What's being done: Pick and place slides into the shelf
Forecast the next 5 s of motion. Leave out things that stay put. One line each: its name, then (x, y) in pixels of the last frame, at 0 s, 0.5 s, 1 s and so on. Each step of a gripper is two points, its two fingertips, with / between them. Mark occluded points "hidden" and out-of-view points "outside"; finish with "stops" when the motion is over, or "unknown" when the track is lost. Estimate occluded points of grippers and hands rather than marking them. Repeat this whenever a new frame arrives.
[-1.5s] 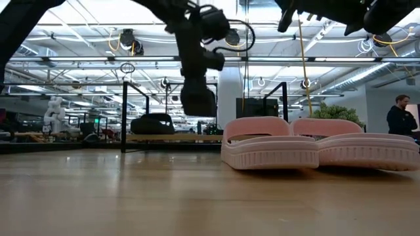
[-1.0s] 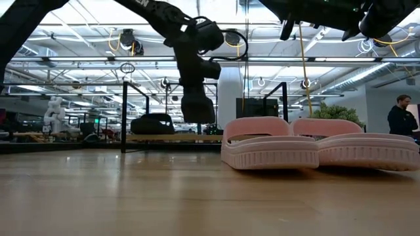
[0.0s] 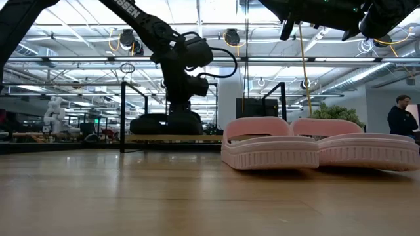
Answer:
robot's left gripper: (185, 121)/(185, 121) (184, 120)/(184, 121) (185, 118)/(185, 120) (186, 119)/(186, 121) (183, 117)/(183, 121) (182, 116)/(182, 120) (184, 116)/(184, 120) (184, 116)/(184, 119) (184, 117)/(184, 120) (182, 113)/(182, 120) (187, 109)/(186, 117)

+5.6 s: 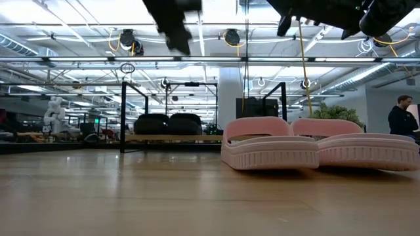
pink slide sandal: (268, 144) (268, 144) (268, 144) (268, 144) (268, 144) (268, 144) (268, 144) (268, 144) (268, 144) (268, 144) (249, 109)
robot's left gripper: (187, 47)/(190, 54) outside (114, 10)/(118, 8) (113, 11)/(118, 9) (108, 16)/(110, 15) (107, 16)/(109, 16) stops
robot's right gripper: outside outside (296, 19)/(296, 19) (279, 43)/(279, 43) (260, 40)/(254, 44) outside (240, 70)/(233, 65) (256, 79)/(249, 76) (270, 110)/(264, 104) (266, 128)/(262, 121) (259, 132)/(259, 129)

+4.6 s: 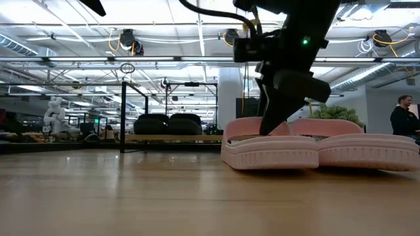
pink slide sandal: (268, 144) (245, 101) (225, 80) (218, 91) (223, 99) (224, 106) (223, 108) (221, 112) (220, 116) stops
robot's left gripper: (105, 17)/(106, 18) (105, 17)/(106, 17) (105, 17)/(106, 18) (106, 16)/(106, 17) (106, 16)/(106, 17) (107, 16)/(107, 17) (108, 15)/(108, 16) (111, 12)/(113, 13) stops
robot's right gripper: (263, 130)/(260, 123) (255, 125)/(255, 124) (227, 80)/(227, 80) (223, 88)/(223, 88) (226, 94)/(226, 94) (225, 102)/(225, 102) (223, 102)/(223, 102) (223, 110)/(223, 110) (222, 111)/(222, 111) (221, 111)/(221, 111) (222, 119)/(222, 119)

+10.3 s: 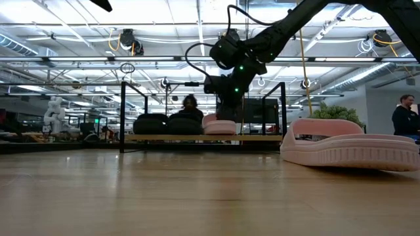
pink slide sandal: (348, 146) (348, 146) (348, 146) (348, 146) (348, 146) (348, 146) (348, 146) (348, 144) (338, 127) (305, 72) (269, 58)
robot's right gripper: (217, 119)/(218, 115) (216, 118)/(217, 115) (214, 117)/(215, 113) (215, 112)/(216, 106) (217, 55)/(220, 50) (295, 29)/(290, 32) (331, 98)/(320, 92) (325, 121)/(319, 112) (321, 139)/(317, 130) (298, 105)/(297, 105) (261, 56)/(261, 56)

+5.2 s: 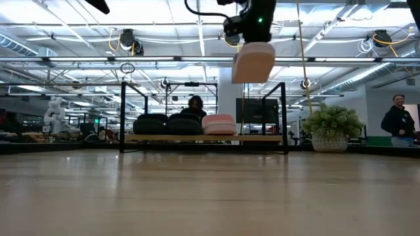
pink slide sandal: (253, 63) (251, 82) (252, 98) (255, 106) (256, 114) (255, 122) stops
robot's right gripper: (253, 64)/(253, 64) (248, 82)/(248, 82) (249, 96)/(249, 96) (250, 103)/(250, 103) (251, 110)/(251, 110) (250, 119)/(250, 119) (249, 124)/(249, 123) (248, 127)/(248, 125) (249, 125)/(250, 120) (251, 117)/(252, 110) (239, 48)/(242, 44)

